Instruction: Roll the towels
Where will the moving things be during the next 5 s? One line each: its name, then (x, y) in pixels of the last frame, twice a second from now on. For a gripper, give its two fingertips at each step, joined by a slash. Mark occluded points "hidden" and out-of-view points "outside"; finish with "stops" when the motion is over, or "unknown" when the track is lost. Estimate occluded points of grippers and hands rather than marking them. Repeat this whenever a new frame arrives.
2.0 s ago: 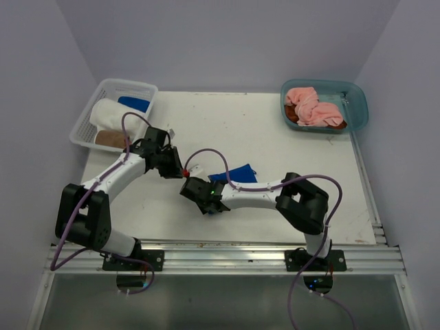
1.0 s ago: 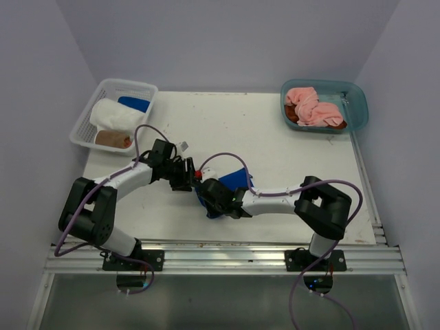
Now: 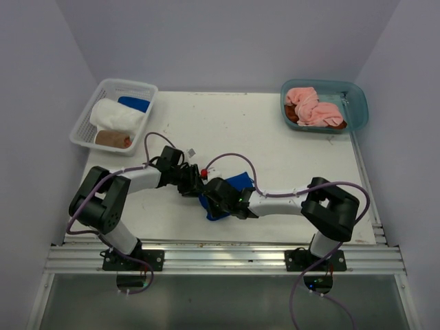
robot's left gripper: (202, 195)/(208, 193) (203, 194)/(203, 194) (199, 192)/(199, 192) (198, 194)/(198, 194) (197, 194)/(198, 194) (194, 192)/(197, 191) (191, 187)/(196, 185) (193, 186)/(197, 185) (199, 188)/(202, 187) (202, 189)/(205, 189) (205, 190)/(208, 189)
robot's right gripper: (208, 209)/(209, 209) (208, 209)/(211, 207) (210, 206)/(219, 201) (196, 208)/(207, 199) (197, 207)/(200, 205) (201, 201)/(201, 201) (201, 202)/(201, 202) (204, 199)/(204, 199) (206, 200)/(206, 200) (208, 200)/(208, 200) (215, 195)/(223, 194)

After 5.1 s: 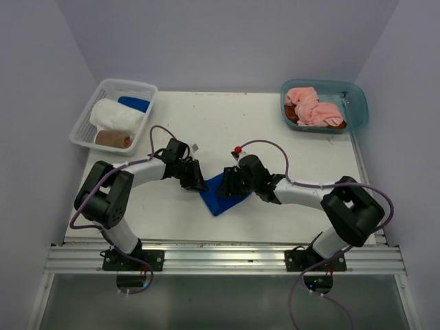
robot's left gripper: (205, 190)/(208, 189) (205, 190)/(208, 189) (205, 190)/(207, 189) (205, 189)/(208, 188) (205, 189)/(207, 188) (205, 189)/(207, 188) (204, 188)/(207, 187) (201, 184)/(203, 183) (198, 181)/(200, 181) (191, 174)/(194, 173) (183, 189)/(195, 184)
robot's right gripper: (216, 193)/(224, 193) (205, 201)/(205, 201) (216, 204)/(216, 204) (219, 207)/(219, 207) (203, 202)/(209, 198) (209, 208)/(216, 201) (212, 202)/(212, 202) (210, 202)/(211, 202) (211, 204)/(211, 204) (212, 206)/(213, 206) (221, 209)/(221, 209)

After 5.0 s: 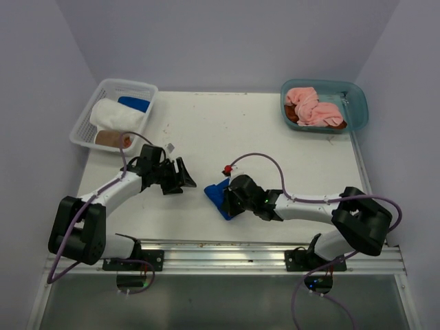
blue towel: (228, 197) (228, 198) (228, 199) (227, 199) (226, 198) (222, 197) (215, 197) (218, 198) stops
robot's left gripper: (183, 191)/(196, 185) (196, 197)/(211, 191) (204, 201)/(212, 197) (209, 199)/(211, 198) (208, 200)/(210, 199) (201, 198)/(204, 196) (182, 189)/(195, 182) (186, 196)/(199, 188) (191, 199)/(203, 192) (196, 195)/(206, 189) (204, 194)/(210, 191)
robot's right gripper: (221, 208)/(221, 208) (219, 207)/(219, 207) (219, 210)/(219, 210) (213, 207)/(226, 202) (213, 214)/(224, 203) (214, 210)/(214, 209) (205, 203)/(205, 203) (209, 206)/(209, 206) (207, 205)/(207, 205) (210, 208)/(211, 207) (211, 208)/(211, 208)

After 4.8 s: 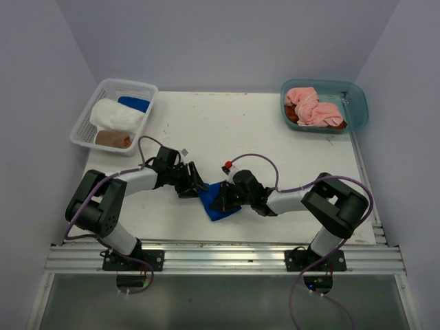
robot's left gripper: (199, 195)/(208, 189) (205, 192)/(208, 191) (204, 190)/(206, 189) (203, 193)/(205, 191) (201, 194)/(207, 191) (201, 192)/(208, 188) (199, 195)/(211, 187) (204, 198)/(210, 194) stops
robot's right gripper: (210, 208)/(211, 208) (212, 207)/(212, 207) (200, 208)/(212, 201) (201, 204)/(210, 197) (206, 200)/(206, 200) (208, 200)/(208, 200) (208, 202)/(209, 202) (208, 202)/(208, 202) (210, 199)/(219, 198) (212, 201)/(225, 196) (197, 212)/(209, 201)

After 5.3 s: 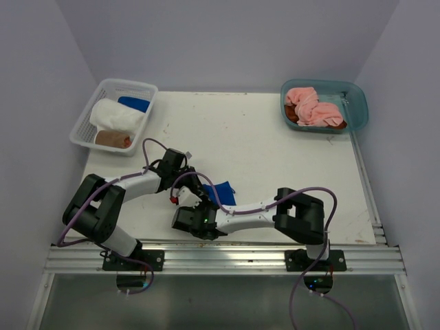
robot's left gripper: (206, 196)/(208, 195) (206, 196)/(208, 195) (206, 196)/(208, 195) (203, 197)/(209, 194) (197, 189)/(213, 181) (198, 195)/(213, 187) (203, 197)/(209, 194) stops
robot's right gripper: (204, 215)/(213, 205) (209, 210)/(219, 201) (211, 209)/(221, 200) (215, 207)/(217, 205) (215, 204)/(218, 203) (208, 206)/(210, 205) (207, 206)/(209, 206) (209, 201)/(220, 198) (202, 208)/(214, 199) (203, 212)/(212, 202) (210, 208)/(212, 206)

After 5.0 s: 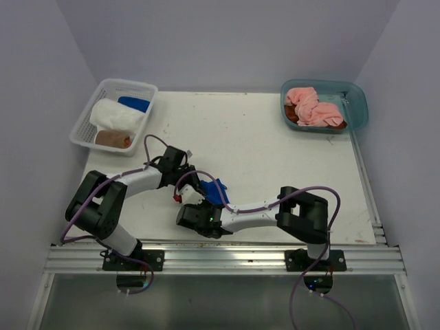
robot's left gripper: (204, 195)/(207, 194) (198, 190)/(212, 183) (199, 191)/(214, 184) (205, 194)/(214, 189) (209, 193)/(214, 191) (209, 193)/(213, 191) (207, 193)/(215, 189) (206, 192)/(219, 186) (212, 197)/(222, 192) (216, 198)/(224, 193) (222, 192)/(223, 191)
robot's right gripper: (210, 208)/(212, 206) (216, 204)/(217, 204) (217, 203)/(217, 203) (219, 205)/(219, 205) (218, 199)/(230, 197) (207, 206)/(219, 197) (220, 203)/(220, 203) (222, 197)/(222, 197) (218, 199)/(218, 199) (218, 201)/(218, 201) (215, 199)/(223, 199)

